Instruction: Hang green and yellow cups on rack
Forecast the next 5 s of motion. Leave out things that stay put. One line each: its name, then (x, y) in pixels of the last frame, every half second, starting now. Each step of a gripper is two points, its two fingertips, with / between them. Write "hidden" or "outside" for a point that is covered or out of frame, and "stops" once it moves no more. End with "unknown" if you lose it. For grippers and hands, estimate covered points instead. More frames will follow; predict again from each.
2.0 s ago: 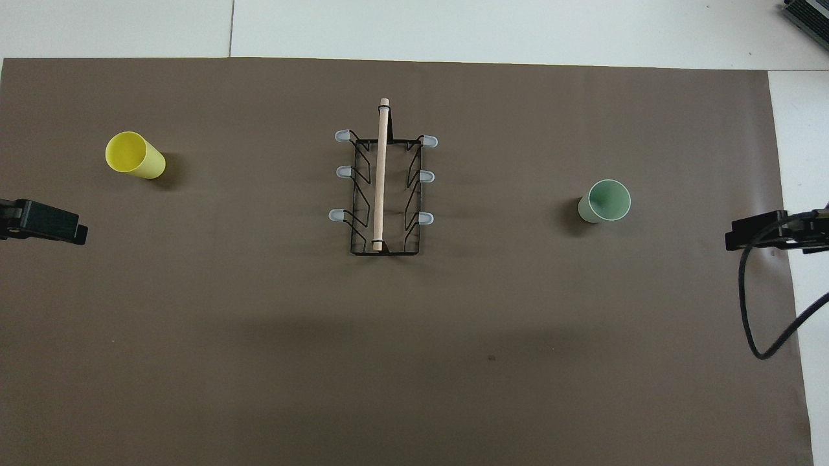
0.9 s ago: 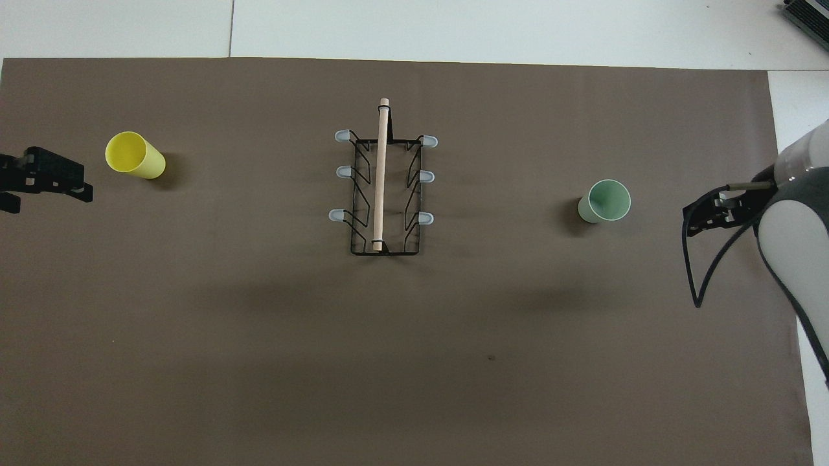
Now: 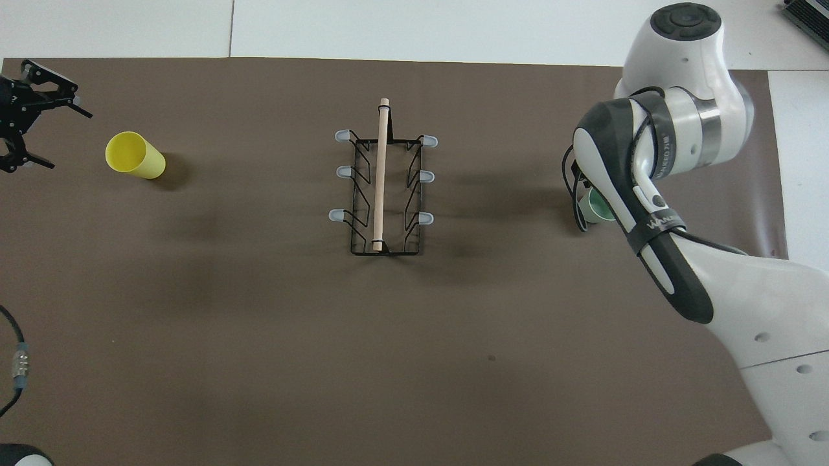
yellow cup: (135, 155) (135, 155) (135, 155) (135, 155) (138, 155) (146, 152) (154, 148) (137, 128) (127, 107) (106, 99) (119, 107)
green cup: (605, 202) (605, 202) (605, 202) (605, 202) (605, 202) (607, 201) (612, 200) (617, 196) (595, 194) (558, 189) (515, 190)
robot's left gripper: (83, 114)/(50, 161) (70, 103)/(65, 152) (71, 121)/(86, 163) (89, 151)/(110, 187) (116, 158)/(143, 190) (139, 143)/(172, 171) (150, 142)/(174, 163) (132, 115)/(158, 140) (123, 85)/(147, 120) (93, 69)/(116, 110) (108, 70)/(111, 114)
robot's right gripper: (633, 167)/(585, 181) (605, 158)/(572, 193) (582, 172)/(573, 217) (577, 183)/(585, 228) (584, 178)/(598, 221) (587, 179)/(603, 220) (598, 186)/(610, 215) (603, 178)/(605, 211) (610, 179)/(597, 214) (566, 178)/(546, 209) (521, 177)/(501, 205)

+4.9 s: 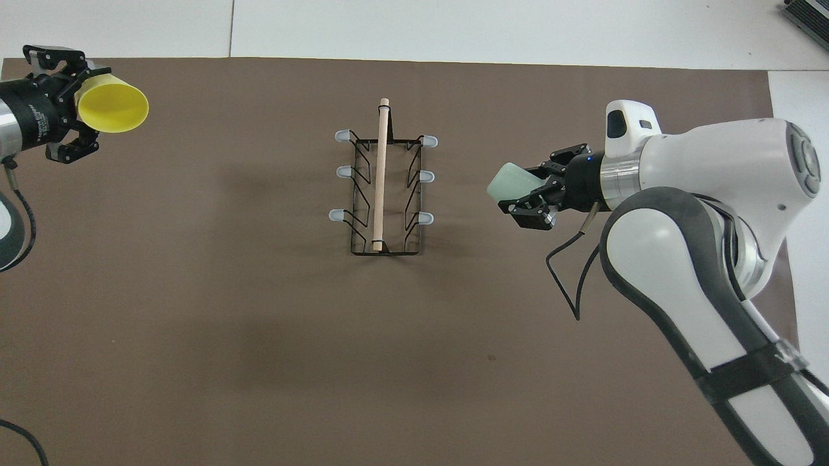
yellow cup: (111, 104) (165, 131) (219, 154) (245, 176) (288, 199) (305, 199) (322, 204) (345, 213) (343, 217) hidden (343, 217)
green cup: (517, 189) (502, 195) (482, 192) (458, 197) (445, 197) (430, 204) (425, 206) (425, 207) (423, 210) (420, 222) (423, 223)
robot's left gripper: (102, 69)/(109, 113) (160, 94)/(143, 133) (222, 127)/(193, 158) (262, 155)/(230, 184) (304, 178)/(270, 203) (313, 175)/(280, 198) (333, 183)/(302, 206) (343, 185)/(304, 213) (339, 174)/(293, 207) (293, 149)/(237, 174) (230, 129)/(164, 141)
robot's right gripper: (524, 176)/(504, 205) (503, 179)/(485, 205) (486, 174)/(468, 200) (459, 179)/(440, 211) (447, 176)/(430, 210) (433, 186)/(418, 218) (426, 186)/(410, 220) (428, 187)/(411, 220) (429, 188)/(410, 224) (437, 184)/(414, 228) (495, 157)/(470, 202)

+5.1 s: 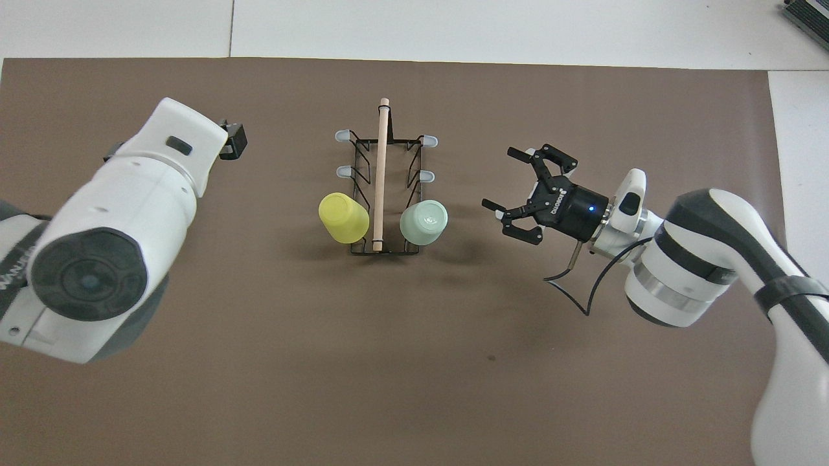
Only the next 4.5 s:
robot's left gripper: (221, 125)/(154, 136) (173, 127)/(103, 126) (118, 158)/(50, 153) (83, 190)/(14, 181) (71, 208)/outside (90, 231)/(18, 216) (91, 232)/(18, 220) (90, 233)/(17, 225) stops
robot's right gripper: (506, 153)/(482, 200) (596, 149)/(582, 201) (630, 146)/(620, 197) (649, 141)/(630, 190) (681, 144)/(640, 186) (743, 169)/(680, 191) (823, 221)/(750, 223) (825, 246)/(751, 249) (800, 251)/(728, 254) (796, 253)/(724, 254)

